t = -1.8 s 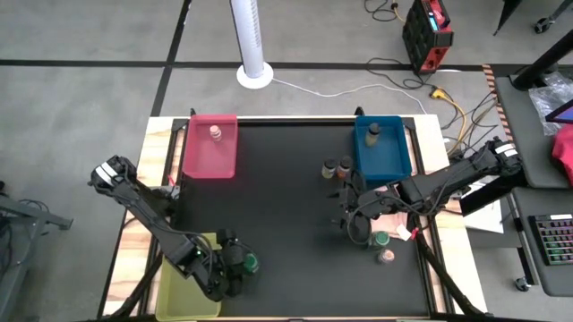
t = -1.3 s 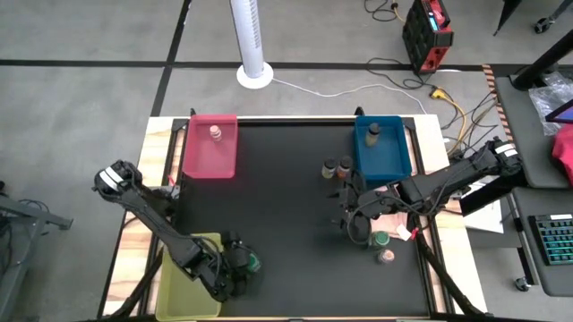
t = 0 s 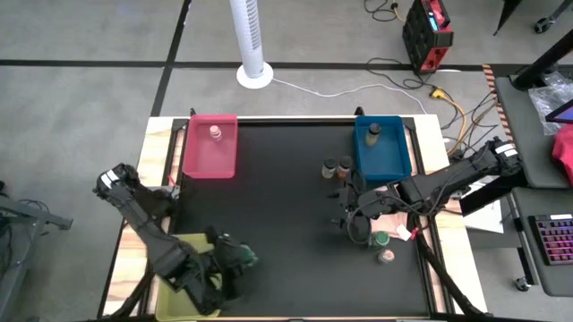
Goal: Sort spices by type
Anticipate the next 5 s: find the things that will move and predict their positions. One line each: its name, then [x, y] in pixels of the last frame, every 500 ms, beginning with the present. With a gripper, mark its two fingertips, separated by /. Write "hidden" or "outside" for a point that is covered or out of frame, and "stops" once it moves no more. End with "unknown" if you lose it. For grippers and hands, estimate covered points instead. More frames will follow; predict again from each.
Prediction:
green-capped spice jar: [248, 256] [217, 259] [203, 256] [201, 250] [202, 248] [202, 248] [202, 248] [202, 248] [202, 248] hidden hidden
left gripper: [251, 249]/[245, 264] [215, 252]/[222, 264] [199, 249]/[210, 260] [196, 244]/[208, 254] [197, 242]/[208, 252] [193, 240]/[212, 255] [190, 238]/[215, 257] [188, 236]/[215, 255] [194, 225]/[221, 247] [212, 207]/[239, 228] [228, 198]/[249, 224]
right gripper: [326, 197]/[330, 221] [323, 198]/[327, 222] [321, 199]/[324, 223] [320, 199]/[323, 224] [320, 199]/[323, 224] [320, 199]/[323, 224] [320, 199]/[323, 224] [319, 197]/[322, 222] [330, 191]/[330, 215] [340, 182]/[338, 206] [337, 172]/[348, 192]

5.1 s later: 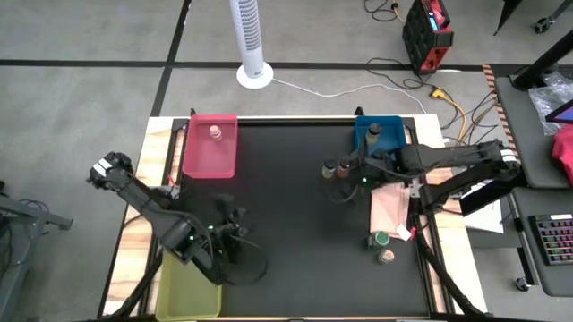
black-capped jar of reddish spice: [344, 167] [344, 167] [344, 167] [344, 167] [344, 167] [344, 167] [345, 166] [351, 158] [371, 152] stops
left gripper: [231, 196]/[251, 224] [261, 204]/[256, 232] [254, 176]/[257, 194] [254, 180]/[257, 197] [258, 182]/[260, 199] stops
right gripper: [337, 170]/[350, 189] [340, 167]/[364, 191] [331, 161]/[355, 182] [333, 163]/[353, 180] [334, 164]/[352, 179] [337, 163]/[351, 177] [340, 162]/[351, 173] [346, 156]/[358, 167] [364, 150]/[374, 163] stops

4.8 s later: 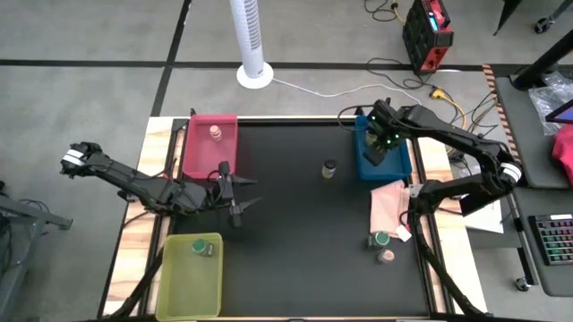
right gripper: [366, 149]/[375, 162] [367, 146]/[376, 159] [367, 144]/[375, 158] [367, 146]/[375, 160] [367, 148]/[377, 162] [365, 147]/[378, 162] [364, 143]/[378, 159] [364, 138]/[378, 155] [364, 158]/[377, 176] [364, 216]/[373, 233] [368, 233]/[379, 254]

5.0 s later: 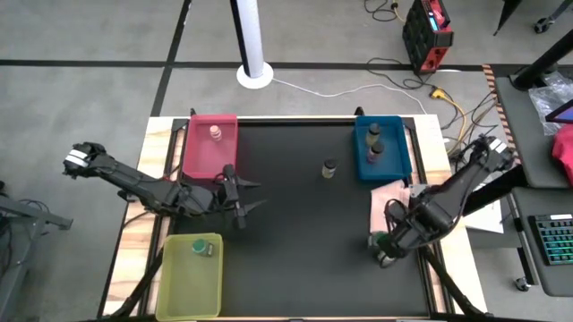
green-capped spice jar: [378, 240] [375, 241] [372, 242] [370, 243] [363, 246] stops
left gripper: [262, 184]/[267, 200] [262, 185]/[267, 201] [262, 185]/[266, 202] [261, 185]/[266, 202] [273, 197]/[272, 215] [280, 203]/[280, 221] [284, 207]/[284, 224] stops
right gripper: [368, 233]/[379, 254] [367, 234]/[376, 253] [366, 235]/[374, 253] [364, 236]/[372, 252] [360, 238]/[366, 255] [360, 239]/[365, 255] [361, 238]/[364, 257] stops

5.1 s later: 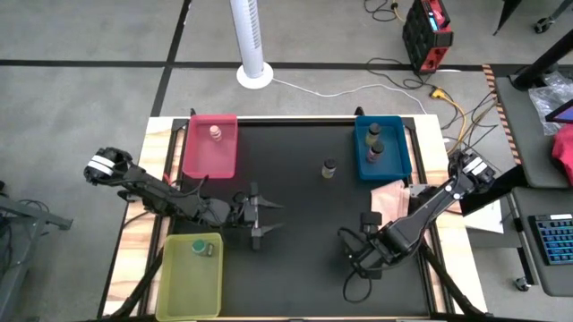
green-capped spice jar: [360, 250] [344, 242] [321, 230] [298, 217] [292, 218] [287, 222] [281, 226] [277, 228] [275, 228] [274, 227] [292, 225]
left gripper: [284, 207]/[285, 224] [283, 211]/[282, 229] [283, 211]/[281, 231] [282, 205]/[282, 229] [280, 205]/[281, 228] [282, 211]/[281, 232] [283, 218]/[280, 235] [281, 220]/[279, 236] [280, 220]/[278, 236] [281, 215]/[278, 239] [280, 215]/[278, 241]
right gripper: [359, 241]/[359, 259] [344, 234]/[344, 251] [322, 222]/[322, 239] [300, 209]/[300, 226] [299, 208]/[299, 227] [304, 206]/[301, 231] [309, 204]/[303, 235] [291, 209]/[291, 242] [276, 214]/[279, 242] [272, 218]/[274, 237] [291, 217]/[291, 234]

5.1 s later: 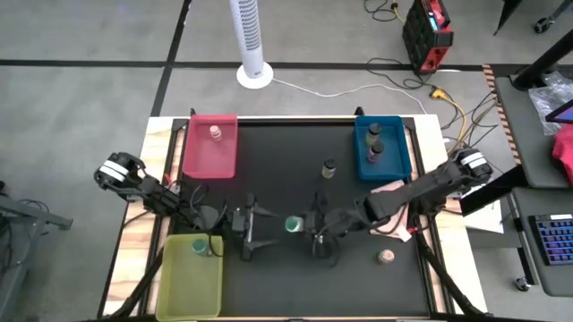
green-capped spice jar: [296, 224] [296, 229] [296, 228] [292, 230] [256, 260] [209, 272] [204, 278] [202, 276] [203, 268] stops
left gripper: [279, 216]/[278, 241] [295, 218]/[294, 242] [297, 220]/[295, 238] [294, 223]/[292, 239] [261, 254]/[254, 269] [214, 264]/[212, 281] [208, 269]/[206, 287] [206, 267]/[204, 284] [206, 260]/[205, 277] stops

